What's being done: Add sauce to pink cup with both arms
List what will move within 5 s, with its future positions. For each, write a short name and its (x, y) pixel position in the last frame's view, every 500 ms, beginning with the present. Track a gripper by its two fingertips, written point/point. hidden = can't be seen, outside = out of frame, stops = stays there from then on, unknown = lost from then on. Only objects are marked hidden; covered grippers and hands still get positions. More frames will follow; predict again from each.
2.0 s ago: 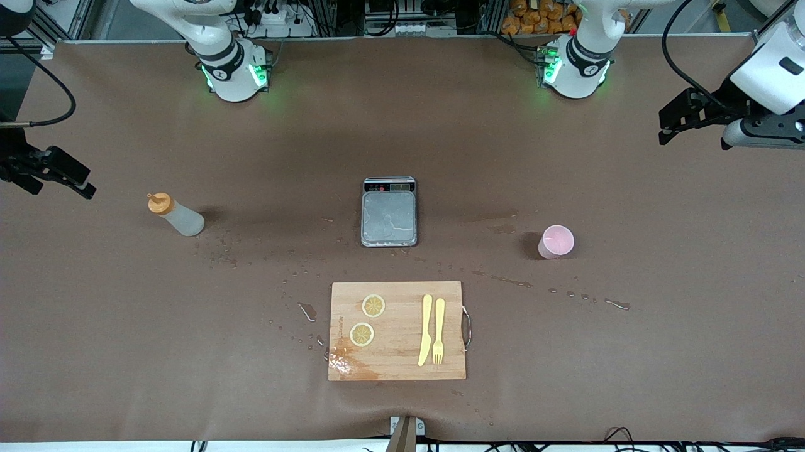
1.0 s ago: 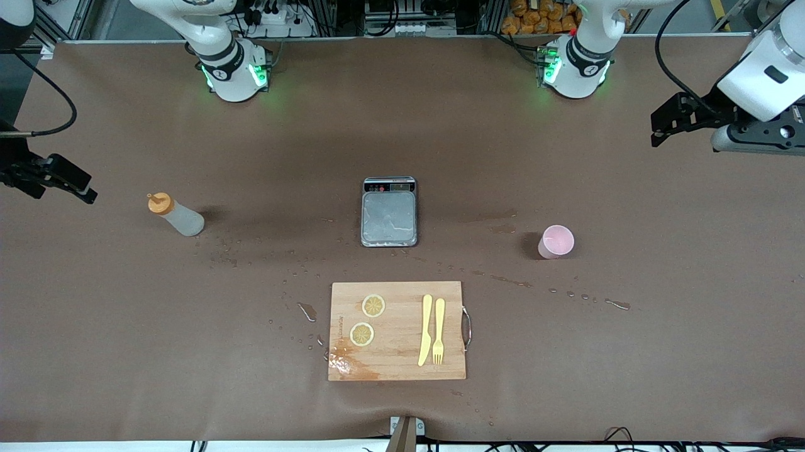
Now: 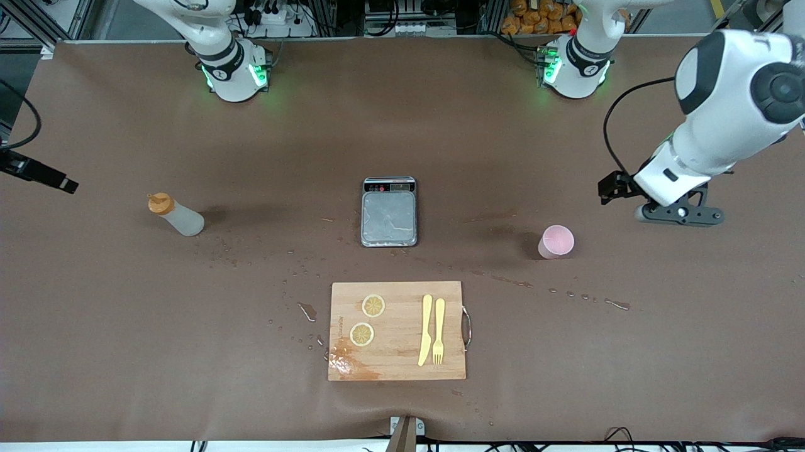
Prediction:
pink cup: (556, 242) (556, 242) (556, 242) (556, 242) (555, 240) (553, 239) (559, 244) (568, 249) (525, 242) (462, 225) (414, 213)
robot's left gripper: (605, 201)/(649, 204) (586, 225)/(625, 228) (570, 239)/(606, 242) (558, 239)/(592, 243) (556, 235)/(587, 239) (563, 237)/(572, 238) (572, 245)/(573, 245) (582, 250)/(583, 250) (539, 242)/(541, 242) (469, 223)/(471, 223) (425, 211)/(427, 210)
robot's right gripper: (36, 175)/(75, 188) (39, 173)/(64, 197) (63, 174)/(70, 206) (93, 176)/(95, 211) (108, 180)/(108, 216) (127, 190)/(126, 222) (144, 201)/(141, 232) (157, 204)/(155, 235) (173, 205)/(172, 236) (179, 205)/(178, 235) (185, 210)/(185, 229)

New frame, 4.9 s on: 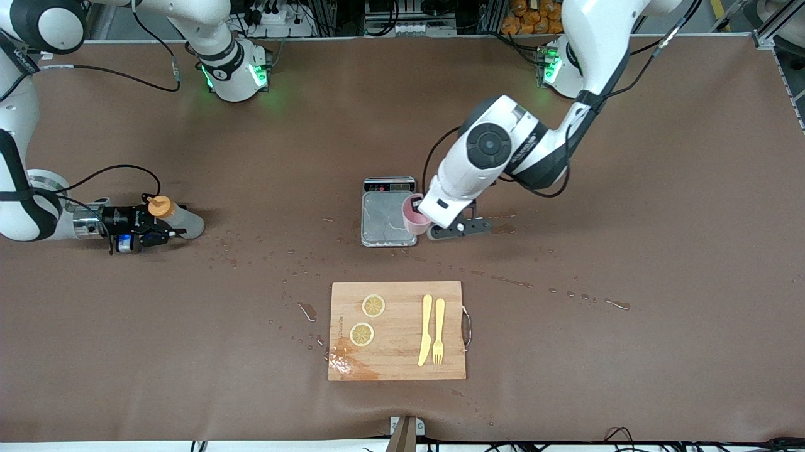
pink cup: (418, 215) (394, 204) (383, 206) stops
sauce bottle with orange cap: (177, 218) (174, 221) (161, 227) (162, 229) (169, 230) (191, 230) (226, 229) (267, 224) (302, 216) (322, 207) (321, 201)
robot's left gripper: (430, 213)/(432, 213) (408, 200)/(409, 200) (394, 202)/(396, 202) (387, 206)/(397, 206) (375, 211)/(407, 211) (400, 216)/(438, 214) (500, 240)/(542, 236) (580, 250)/(623, 245) (628, 233)/(675, 229) (630, 209)/(680, 205) (640, 175)/(693, 175)
robot's right gripper: (185, 208)/(185, 230) (183, 214)/(182, 229) (170, 220)/(170, 237) (169, 221)/(169, 240) (176, 221)/(177, 241) (197, 221)/(199, 242) (229, 220)/(229, 242) (266, 214)/(264, 236) (288, 207)/(285, 228) (307, 196)/(304, 216) (305, 186)/(302, 205)

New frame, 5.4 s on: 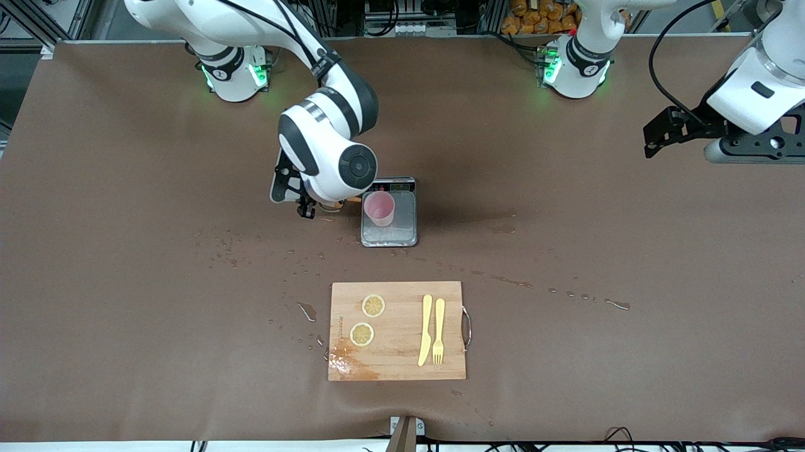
sauce bottle with orange cap: (321, 196) (320, 194) (321, 195) (319, 195) (316, 205) (304, 210) (253, 211) (202, 213) (189, 219) (184, 221) (179, 221)
robot's right gripper: (303, 181)/(299, 201) (309, 185)/(305, 203) (309, 187)/(305, 202) (308, 187)/(305, 203) (303, 194)/(300, 210) (290, 200)/(288, 217) (242, 202)/(242, 220) (201, 205)/(203, 222) (194, 211)/(196, 228) (196, 219)/(198, 234) (190, 219)/(191, 233)

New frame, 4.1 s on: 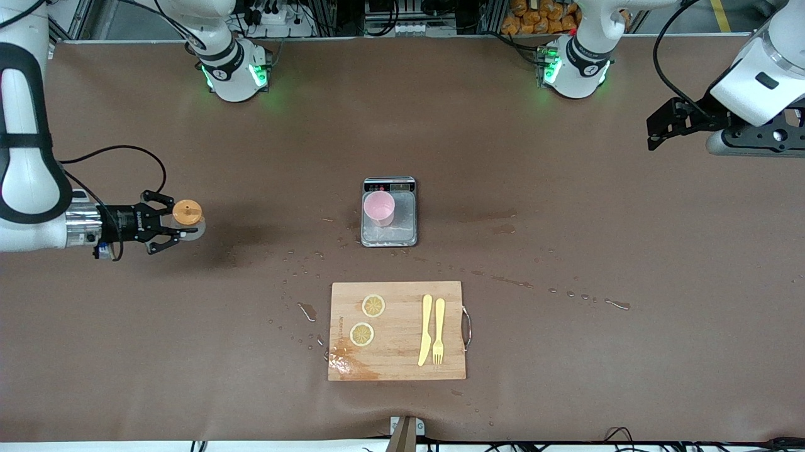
robot's right gripper: (194, 213)/(196, 229) (196, 219)/(198, 234) (188, 219)/(188, 232) (184, 217)/(184, 229) (183, 213)/(182, 238) (150, 220)/(151, 251) (112, 216)/(121, 247) (104, 215)/(125, 244) (113, 197)/(145, 222) (91, 193)/(127, 210) (83, 192)/(126, 198)

